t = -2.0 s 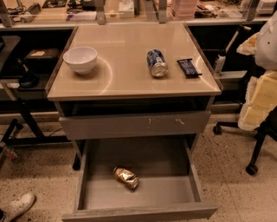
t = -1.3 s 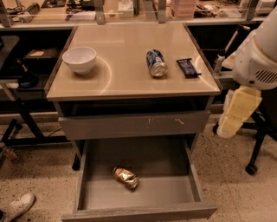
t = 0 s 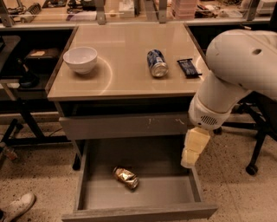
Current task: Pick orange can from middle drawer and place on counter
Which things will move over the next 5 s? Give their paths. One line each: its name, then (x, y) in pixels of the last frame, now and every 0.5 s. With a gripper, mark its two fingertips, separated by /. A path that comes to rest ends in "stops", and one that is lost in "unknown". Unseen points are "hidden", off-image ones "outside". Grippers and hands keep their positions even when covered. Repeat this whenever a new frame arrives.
robot gripper: (187, 166)/(191, 113) (168, 174)/(175, 127) (162, 178)/(169, 132) (157, 180)/(165, 137) (143, 185)/(152, 148) (139, 186)/(150, 150) (134, 188)/(146, 154) (130, 191)/(142, 158) (126, 191)/(138, 160) (123, 192)/(136, 162) (120, 193)/(132, 165)

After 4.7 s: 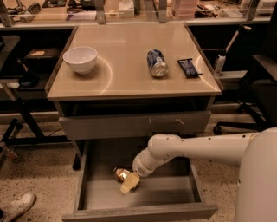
orange can: (126, 177) (126, 177) (126, 177) (126, 178) (125, 179) (124, 180) (125, 178) (122, 169) (121, 166) (125, 158) (128, 147)
robot gripper: (122, 193)/(135, 163) (119, 193)/(132, 166) (119, 194)/(131, 168) (119, 194)/(130, 170) (120, 192)/(129, 173) (121, 189)/(128, 176) (122, 186)/(128, 173) (119, 177)/(126, 164) (119, 175)/(125, 161) (122, 166)/(129, 152) (125, 155)/(132, 140)

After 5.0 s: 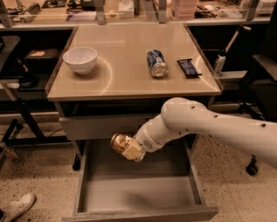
orange can: (128, 147) (127, 144) (128, 131) (126, 118) (125, 109) (123, 93) (121, 76) (121, 70) (122, 68) (121, 68) (118, 72)
robot gripper: (125, 155)/(132, 140) (125, 152)/(132, 137) (126, 140)/(133, 124) (123, 127)/(130, 110) (122, 118)/(129, 101) (120, 101)/(128, 85) (118, 84)/(127, 69) (118, 77)/(126, 62) (119, 75)/(127, 61) (119, 75)/(126, 60) (115, 78)/(122, 64)

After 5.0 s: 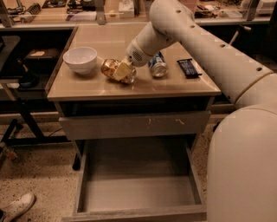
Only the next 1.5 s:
robot gripper: (115, 78)/(122, 64) (115, 78)/(122, 64) (114, 79)/(122, 63) (112, 85)/(125, 55)

